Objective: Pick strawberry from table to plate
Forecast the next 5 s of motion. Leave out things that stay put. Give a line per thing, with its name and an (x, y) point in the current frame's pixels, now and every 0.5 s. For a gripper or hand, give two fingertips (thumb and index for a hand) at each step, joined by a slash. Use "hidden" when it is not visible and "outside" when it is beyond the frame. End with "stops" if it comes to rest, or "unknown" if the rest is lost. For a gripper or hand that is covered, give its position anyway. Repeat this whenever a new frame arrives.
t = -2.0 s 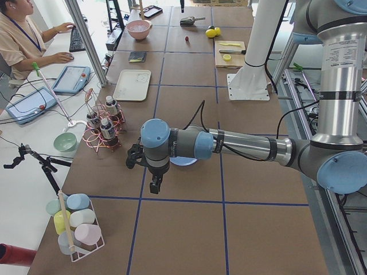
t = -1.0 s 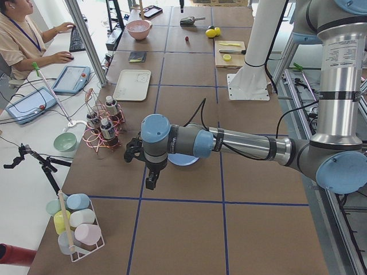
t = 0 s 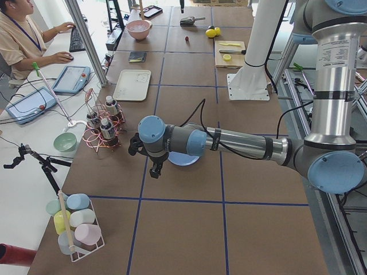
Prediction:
blue plate: (183, 155) (184, 151) (184, 148) (185, 145) (185, 145) (183, 141) (184, 125) (185, 101) (187, 77) (186, 81) (186, 81)
hand on the left: (68, 53)/(73, 57) (68, 53)/(73, 57) (68, 53)/(73, 57) (68, 53)/(73, 57) (68, 53)/(73, 57) (68, 53)/(73, 57) (68, 51)/(74, 54) (70, 48)/(75, 50) (71, 45)/(77, 46) (68, 48)/(74, 50) (67, 48)/(73, 50)
hand on the right: (70, 29)/(75, 25) (68, 29)/(73, 25) (66, 29)/(71, 26) (65, 29)/(69, 26) (64, 29)/(67, 26) (64, 29)/(67, 26) (64, 29)/(68, 26) (64, 30)/(68, 25) (64, 30)/(69, 25) (65, 30)/(69, 27) outside
robot's left gripper: (159, 174)/(166, 155) (162, 169)/(171, 153) (167, 173)/(175, 158) (171, 171)/(179, 157) (173, 170)/(179, 159) (176, 163)/(176, 161) (171, 139)/(171, 138) (173, 109)/(173, 108) (184, 91)/(184, 90) stops

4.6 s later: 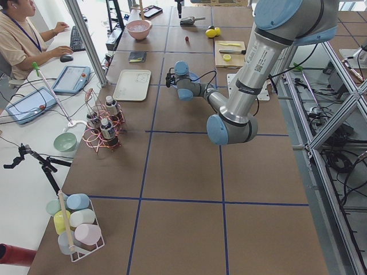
hand on the left: (68, 48)/(73, 50) (67, 48)/(73, 50) (67, 48)/(72, 50) (57, 39)/(60, 39) (44, 28)/(45, 25) (31, 17)/(29, 10) (33, 18)/(34, 13) (39, 22)/(42, 18) (48, 32)/(53, 31) (52, 38)/(56, 39) (46, 34)/(50, 32)
robot's left gripper: (184, 92)/(184, 92) (184, 94)/(184, 93) (185, 94)/(185, 94) (184, 96)/(185, 92) (184, 99)/(185, 87) (184, 96)/(185, 84) (184, 94)/(185, 82) stops
robot's right gripper: (181, 21)/(180, 18) (181, 21)/(180, 18) (181, 21)/(180, 19) (180, 21)/(180, 19) (181, 23)/(180, 21) (184, 33)/(183, 29) (188, 41)/(187, 36) (187, 43)/(186, 38) stops

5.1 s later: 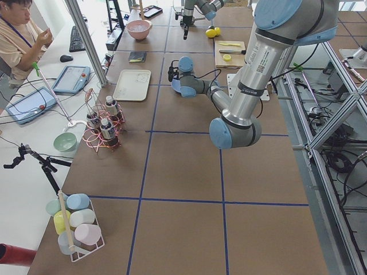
red strawberry: (185, 38) hidden hidden hidden hidden hidden hidden hidden hidden (187, 82) (187, 82)
hand on the left: (45, 33)/(49, 30) (56, 43)/(61, 43) (68, 53)/(73, 56) stops
robot's left gripper: (185, 91)/(186, 78) (184, 92)/(185, 78) (183, 95)/(184, 81) (181, 96)/(182, 82) (181, 96)/(182, 82) (181, 96)/(182, 82) (181, 96)/(182, 82) (181, 97)/(182, 83) (178, 105)/(179, 91) (171, 127)/(175, 113) (162, 153)/(171, 139)
robot's right gripper: (185, 42)/(185, 40) (183, 52)/(184, 51) (188, 70)/(189, 68) (187, 82)/(188, 80) (186, 87)/(187, 85) (186, 88)/(187, 86) (185, 89)/(188, 84) (183, 85)/(187, 79) (185, 64)/(188, 59) (184, 43)/(185, 38) (181, 22)/(181, 17)

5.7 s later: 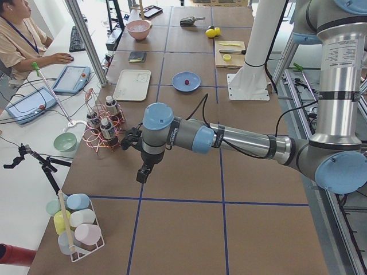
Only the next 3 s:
robot's left gripper: (144, 181)/(155, 164) (164, 185)/(171, 165) (166, 193)/(173, 173) (165, 202)/(173, 182) (161, 200)/(170, 181) stops

